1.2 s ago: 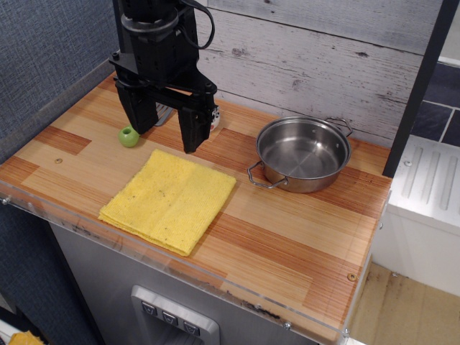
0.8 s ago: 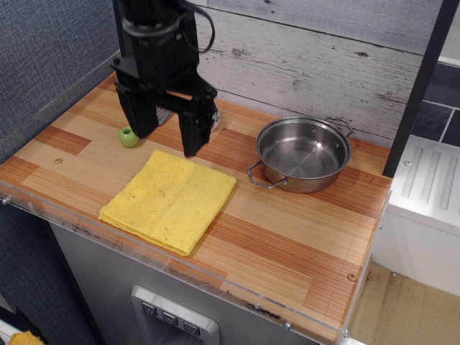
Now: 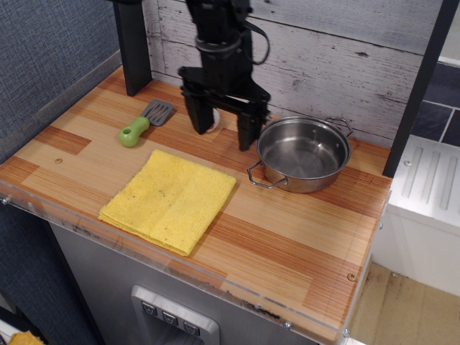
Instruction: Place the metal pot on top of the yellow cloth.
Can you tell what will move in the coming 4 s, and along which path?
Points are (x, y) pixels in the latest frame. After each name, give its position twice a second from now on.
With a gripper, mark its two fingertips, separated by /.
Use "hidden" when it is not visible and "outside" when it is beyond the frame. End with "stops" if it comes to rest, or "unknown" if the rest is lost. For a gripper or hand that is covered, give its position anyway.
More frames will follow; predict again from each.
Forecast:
metal pot: (303, 154) (303, 154) (308, 155) (312, 156) (256, 160) (185, 166) (142, 178) (155, 191) (165, 196)
black robot gripper: (202, 133)/(244, 149) (233, 145)/(272, 160) (248, 149)/(272, 159) (262, 154)/(272, 158) (209, 161)/(216, 164) (139, 168)/(146, 172) (98, 180)/(106, 184) (107, 179)/(133, 188) (116, 167)/(161, 182)

